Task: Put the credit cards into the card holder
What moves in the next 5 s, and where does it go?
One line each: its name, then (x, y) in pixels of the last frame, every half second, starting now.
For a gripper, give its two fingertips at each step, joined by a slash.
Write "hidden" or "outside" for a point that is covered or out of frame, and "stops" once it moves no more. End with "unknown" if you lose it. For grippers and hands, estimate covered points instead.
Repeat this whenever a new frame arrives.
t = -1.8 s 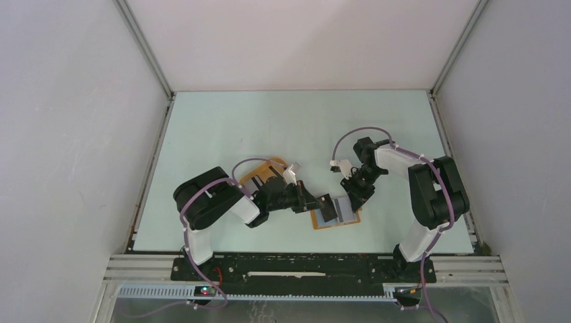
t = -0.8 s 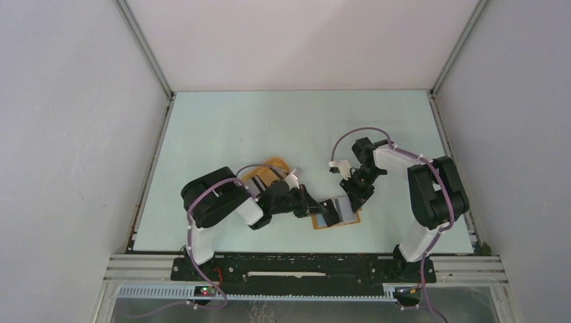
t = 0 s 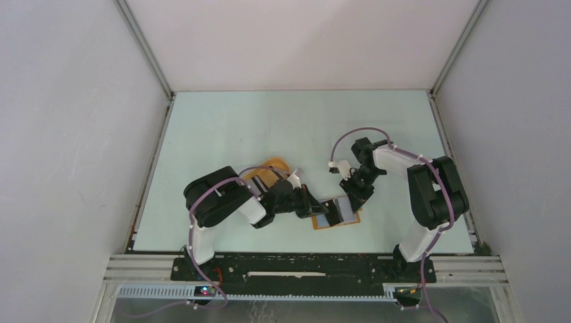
black credit card: (332, 212) (334, 212) (337, 212) (339, 212) (340, 213) (341, 214) hidden hidden hidden hidden (345, 210)
robot's right gripper: (354, 211)/(355, 210) (354, 211)/(355, 210) (354, 212)/(355, 210) (354, 212)/(355, 211) (352, 211)/(354, 209) (341, 204)/(342, 201) (323, 225)/(322, 223) (325, 220)/(324, 219) (328, 217)/(327, 216) (336, 214)/(336, 213) (342, 213)/(341, 209)

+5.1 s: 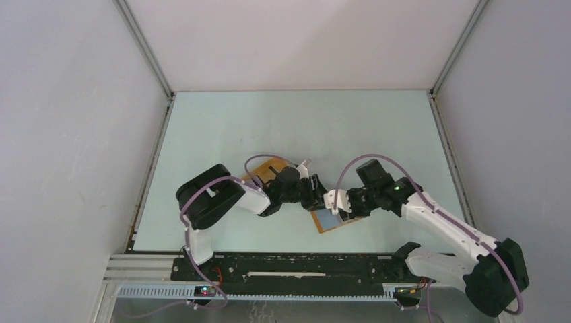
robot's left gripper: (331, 206)/(337, 202) (317, 193)/(325, 195) (276, 184)/(292, 193) (268, 191)/(287, 201) (274, 195)/(292, 204) (284, 210)/(300, 217) (299, 217)/(315, 217) (306, 217)/(321, 214) (316, 217)/(326, 214) (322, 214)/(331, 212) (329, 210)/(337, 209)
robot's right gripper: (344, 214)/(343, 208) (352, 213)/(350, 191) (362, 211)/(357, 194) (358, 209)/(353, 197) (356, 203)/(355, 201) (357, 200)/(357, 200) (356, 203)/(356, 203) (353, 206)/(353, 206) (353, 209)/(353, 209) stops

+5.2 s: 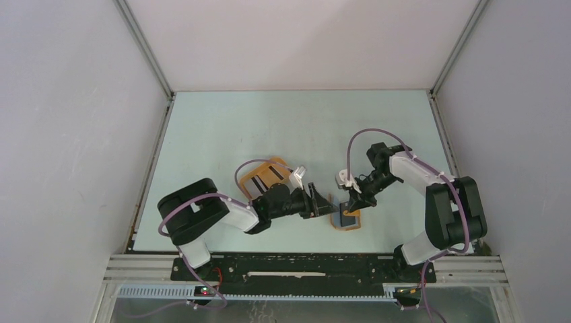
orange card holder: (345, 215) (349, 215) (352, 216) (354, 217) (356, 219) (357, 220) (356, 220) (355, 221) (344, 217) stops
robot's left gripper: (330, 210)/(338, 209) (339, 209)/(344, 208) (347, 208)/(351, 208) (357, 214)/(358, 214) (358, 221)/(359, 221) (354, 216)/(359, 217) (339, 206)/(346, 209) (338, 214)/(345, 218) (321, 214)/(328, 216) (330, 204)/(336, 208) (334, 207)/(339, 214)
robot's right gripper: (348, 211)/(348, 211) (352, 213)/(352, 213) (362, 218)/(362, 218) (363, 217)/(363, 217) (366, 206)/(364, 198) (372, 205)/(374, 200) (369, 210)/(372, 208) (367, 213)/(367, 213) (343, 199)/(343, 199) (360, 188)/(359, 172) (361, 209)/(353, 195)

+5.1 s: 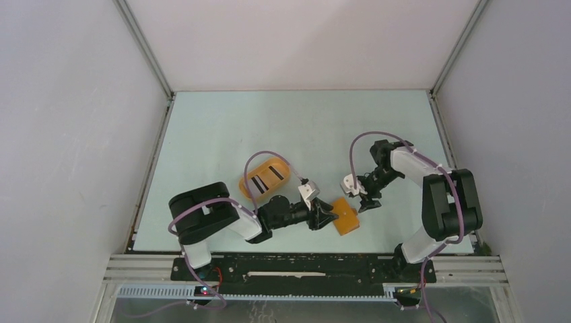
robot's left gripper: (334, 207)/(338, 215) (339, 213)/(341, 216) (345, 215)/(347, 218) stops
robot's right gripper: (359, 212)/(350, 198) (352, 215)/(347, 207) (353, 210)/(352, 207) (358, 206)/(357, 204) (359, 200)/(358, 191) (351, 201)/(356, 197) (348, 205)/(354, 201) (354, 204)/(355, 204) stops

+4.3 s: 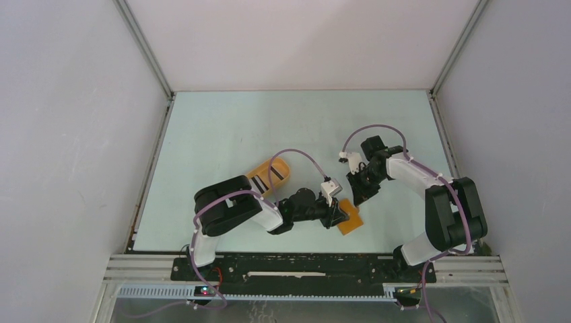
robot's left gripper: (348, 216)/(349, 217) (348, 216)/(349, 217) (348, 216)/(349, 217) (346, 215)/(346, 215) (346, 215)/(346, 215) (345, 215)/(345, 215) (345, 215)/(345, 215) (345, 215)/(345, 215) (344, 216)/(344, 216) (337, 216)/(337, 216) (312, 187)/(320, 196)
robot's right gripper: (355, 204)/(356, 204) (356, 207)/(357, 206) (359, 205)/(359, 205) (353, 208)/(353, 208) (349, 213)/(349, 213) (348, 213)/(348, 213) (348, 213)/(348, 213) (347, 214)/(347, 214) (347, 215)/(347, 215) (342, 217)/(347, 211) (367, 180)/(384, 161)

